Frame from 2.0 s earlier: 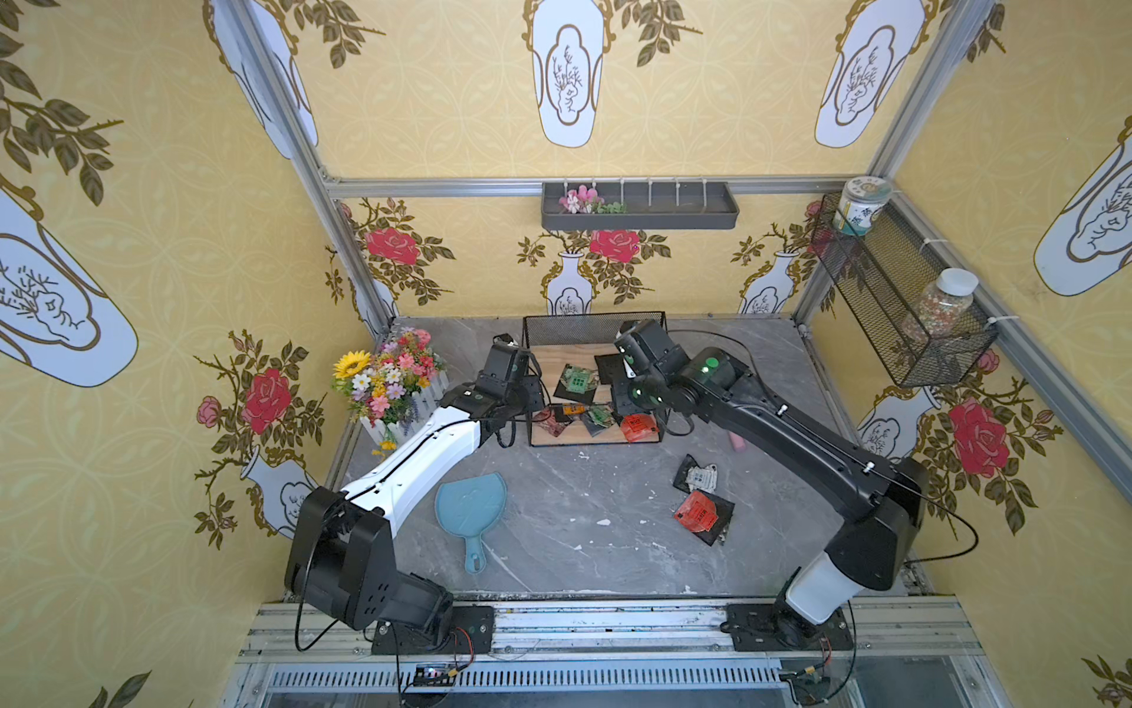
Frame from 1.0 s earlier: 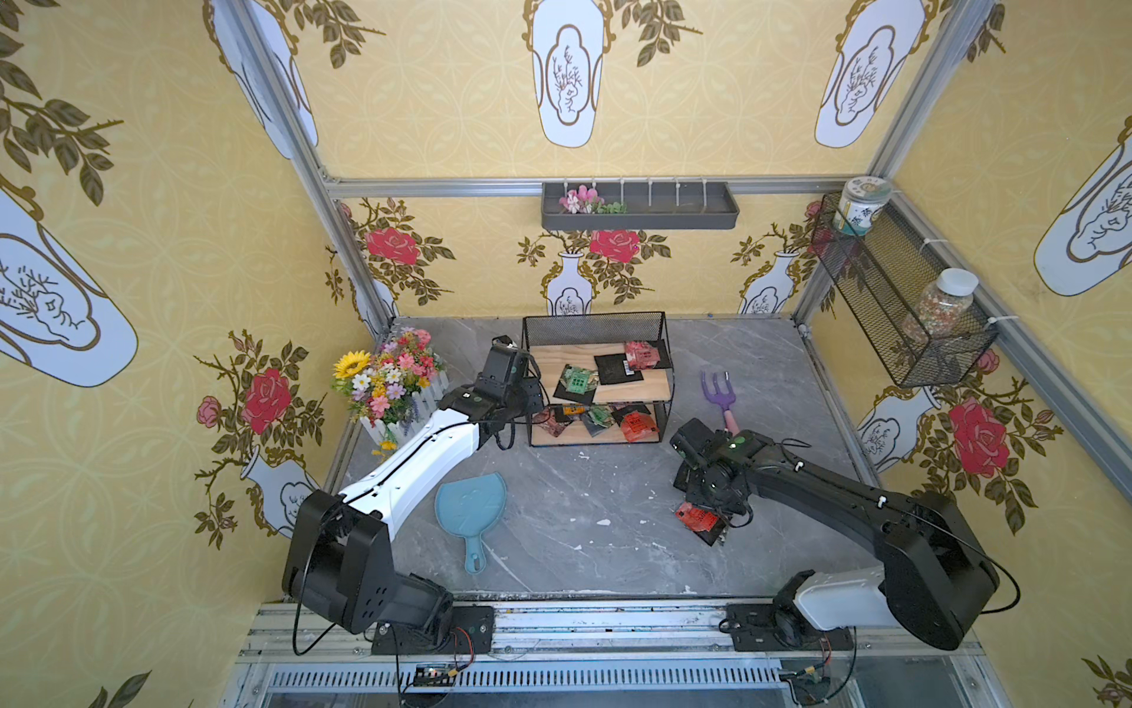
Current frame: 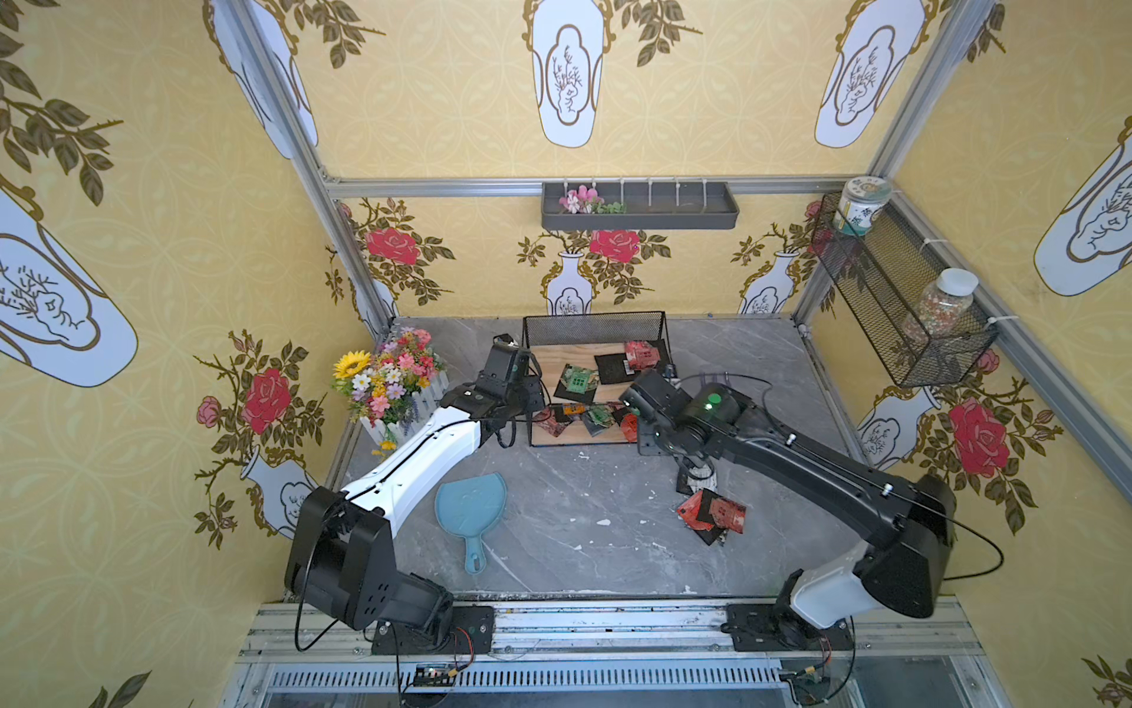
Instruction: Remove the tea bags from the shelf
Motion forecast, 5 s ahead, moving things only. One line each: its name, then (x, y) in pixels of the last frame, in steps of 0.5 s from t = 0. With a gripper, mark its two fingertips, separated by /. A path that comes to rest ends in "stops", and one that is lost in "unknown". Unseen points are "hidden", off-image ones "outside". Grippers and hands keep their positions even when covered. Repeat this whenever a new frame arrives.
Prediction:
green and black tea bag: (577, 382) (577, 382) (577, 382) (572, 378) (573, 373) (574, 368) (611, 397) (685, 455) (709, 486) (709, 497) (710, 495)
right gripper: (647, 441)/(667, 444) (573, 386)/(592, 384) (569, 384)/(585, 383) (568, 381)/(577, 379) (569, 376)/(576, 375) (572, 371)/(579, 370) (611, 397)/(618, 396) (687, 451)/(694, 453) (711, 477)/(721, 482) (707, 481)/(721, 486) (667, 425)/(685, 427)

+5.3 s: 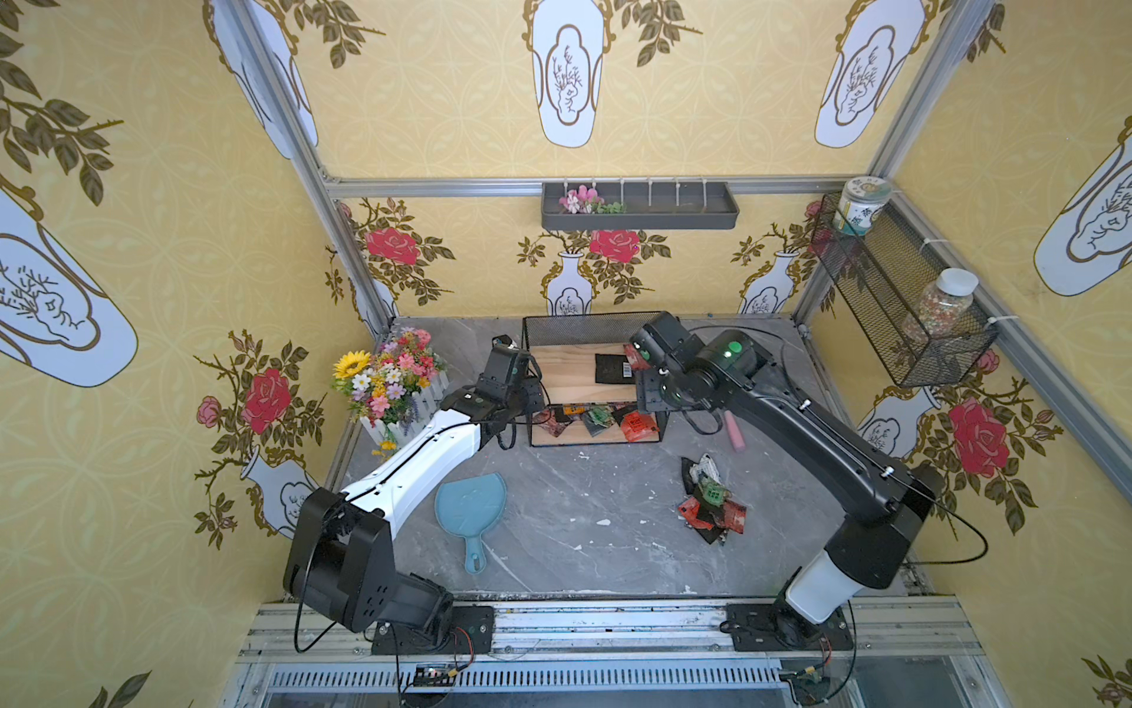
black tea bag: (617, 368) (614, 367) (609, 366) (601, 366) (595, 365) (595, 367) (596, 369) (611, 386) (656, 427) (714, 465) (717, 472)
right gripper: (646, 395)/(665, 395) (618, 378)/(636, 376) (602, 369)/(615, 367) (595, 368)/(602, 366) (588, 369)/(595, 367) (588, 371)/(595, 369) (589, 372)/(596, 371) (606, 389)/(613, 388) (653, 429)/(660, 430) (709, 469)/(717, 471) (707, 470)/(719, 473)

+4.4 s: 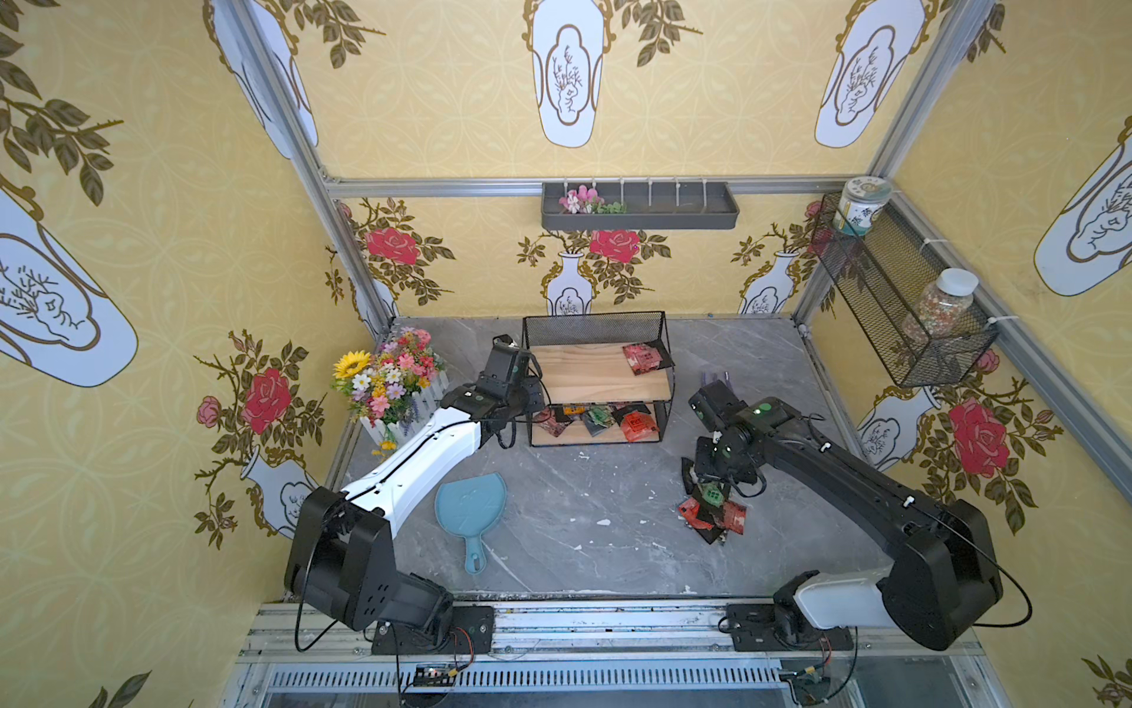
right gripper: (709, 469)/(716, 471) (707, 470)/(719, 472) (705, 471)/(721, 474) (684, 440)/(701, 442) (652, 396)/(670, 397) (621, 358)/(640, 356) (617, 358)/(635, 356) (621, 356)/(633, 354) (621, 354)/(628, 352) (619, 358)/(626, 356) (614, 365)/(621, 363)

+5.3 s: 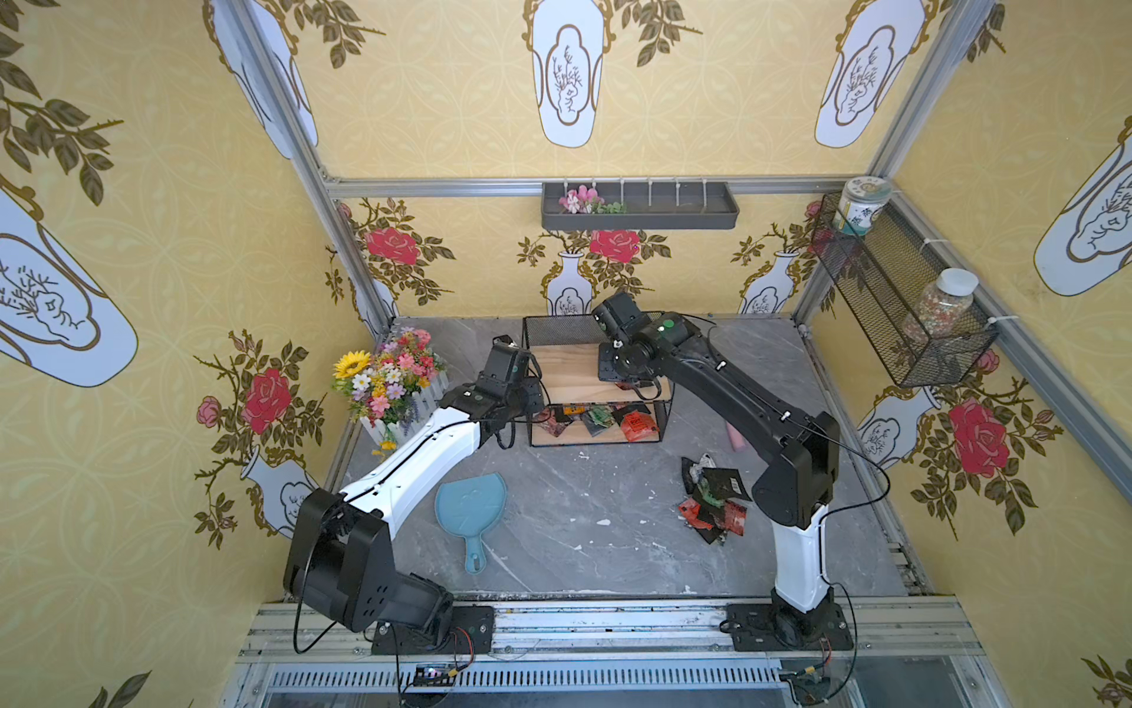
pinkish-red tea bag: hidden hidden hidden hidden (723, 515) (741, 515) stops
right gripper: (612, 368)/(619, 366) (634, 405)/(641, 404) (659, 442)/(666, 442) (690, 469)/(697, 471) (704, 487)/(711, 490) (710, 490)/(724, 496) (673, 475)/(688, 487) (648, 453)/(660, 455) (639, 440)/(651, 438) (637, 434)/(649, 433) (638, 431)/(648, 429)

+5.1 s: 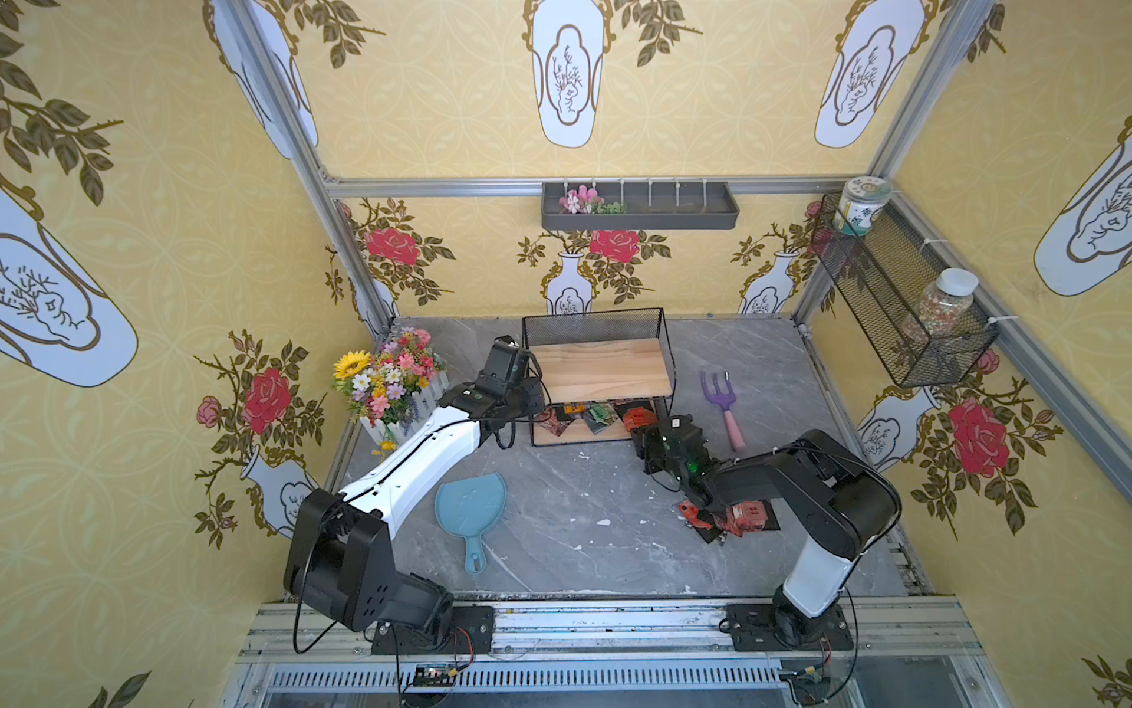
bright orange-red tea bag: (639, 418) (637, 414) (630, 412) (647, 446) (695, 471) (723, 490) (725, 497) stops
right gripper: (639, 430)/(647, 428) (637, 427)/(642, 425) (630, 425)/(635, 423) (656, 457)/(661, 453) (701, 479)/(707, 474) (729, 495)/(735, 485) (707, 486)/(718, 472) (644, 455)/(657, 445) (603, 435)/(615, 424) (606, 429)/(619, 419) (610, 423)/(622, 414)

